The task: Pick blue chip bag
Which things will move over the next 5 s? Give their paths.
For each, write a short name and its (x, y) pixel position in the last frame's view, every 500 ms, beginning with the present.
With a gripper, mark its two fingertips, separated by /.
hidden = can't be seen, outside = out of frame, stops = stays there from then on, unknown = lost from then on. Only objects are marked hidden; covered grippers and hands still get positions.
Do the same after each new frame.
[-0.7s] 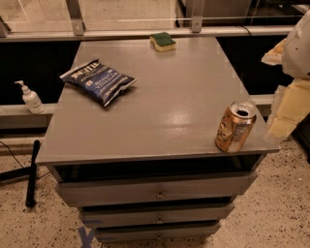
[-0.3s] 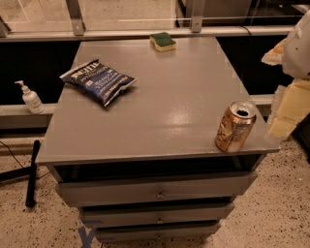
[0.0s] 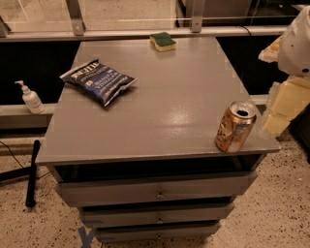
blue chip bag: (98, 82) (98, 82) (98, 82) (98, 82) (98, 82) (98, 82) (98, 82) (97, 82) (96, 81) (93, 78) (92, 76)
robot gripper with yellow fingers: (264, 137)/(260, 58) (203, 125)/(207, 58) (151, 116)/(163, 58) (118, 108)/(136, 57) (114, 105)/(134, 57) (107, 102)/(129, 59) (96, 101)/(120, 64) (91, 99)/(114, 68) (93, 95)/(111, 73) (95, 91)/(106, 77) (98, 86)/(105, 78)

